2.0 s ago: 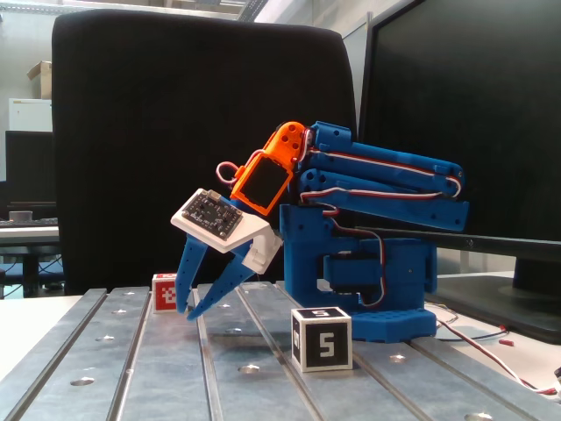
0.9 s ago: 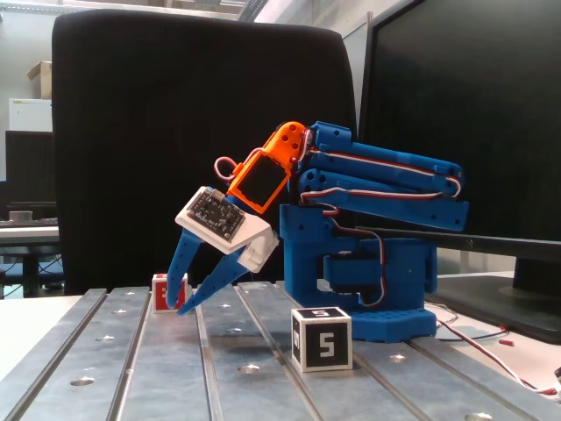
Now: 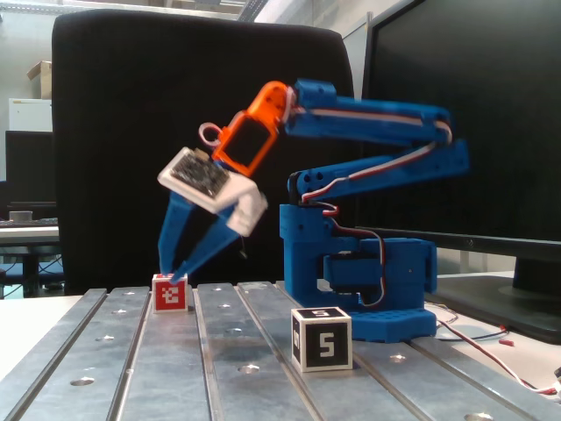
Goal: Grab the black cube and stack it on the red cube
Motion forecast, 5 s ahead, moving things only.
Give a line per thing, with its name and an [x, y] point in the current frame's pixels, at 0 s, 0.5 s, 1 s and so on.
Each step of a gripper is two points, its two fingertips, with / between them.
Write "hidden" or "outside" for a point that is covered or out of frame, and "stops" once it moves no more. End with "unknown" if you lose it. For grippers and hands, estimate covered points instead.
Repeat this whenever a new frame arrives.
gripper: [151, 266]/[151, 266] [140, 246]/[140, 246] [168, 261]/[168, 261] [215, 271]/[215, 271] [235, 271]/[235, 271] [261, 280]/[261, 280] [260, 292]/[260, 292] [258, 295]/[258, 295] [259, 297]/[264, 297] [256, 302]/[317, 303] [252, 304]/[319, 306]

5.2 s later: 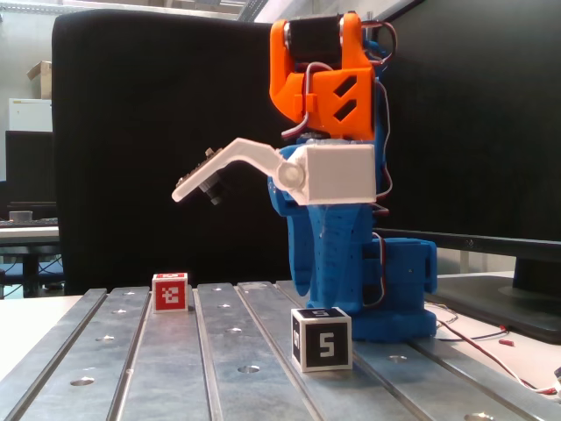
black cube with white markings: [322, 339] [322, 339] [322, 339] [322, 339] [322, 339] [318, 334] [301, 303] [272, 273] [206, 248] [194, 245] [180, 239]
gripper: [251, 311]/[319, 315] [258, 325]/[325, 328] [256, 340]/[322, 344] [261, 351]/[327, 355] [259, 358]/[326, 363] [261, 359]/[308, 362] [267, 346]/[313, 348] [234, 286]/[278, 284] [183, 260]/[223, 261] [178, 258]/[213, 258] [145, 252]/[178, 250]

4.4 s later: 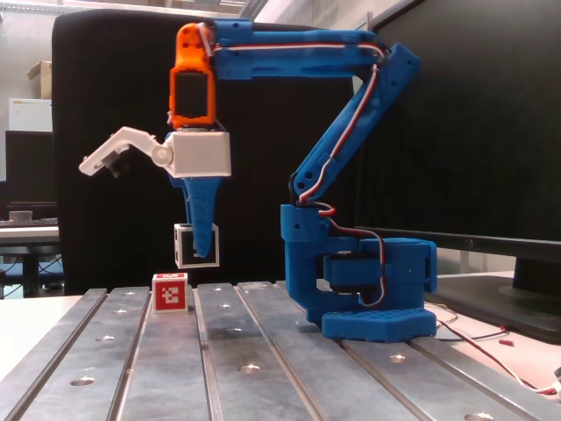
black cube with white markings: [196, 246] [183, 240] [169, 235] [162, 236] [167, 244] [172, 251] [170, 254] [171, 255] [169, 259] stops
gripper: [182, 258]/[218, 258] [148, 253]/[182, 251] [149, 245]/[180, 244] [142, 245]/[173, 245] [157, 267]/[188, 265] [157, 263]/[188, 262] [152, 264]/[183, 263] [151, 265]/[183, 264] [149, 268]/[181, 268] [150, 270]/[181, 270] [151, 271]/[186, 270]

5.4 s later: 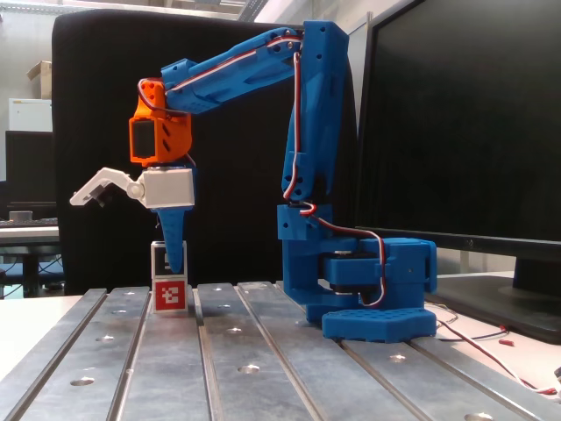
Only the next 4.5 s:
gripper: [152, 269]/[211, 268] [157, 256]/[222, 251] [148, 210]/[213, 211] [112, 199]/[142, 203] [34, 183]/[36, 183] [51, 206]/[52, 206] [110, 227]/[110, 227] [131, 231]/[132, 231] [148, 251]/[148, 251] [162, 291]/[163, 291]

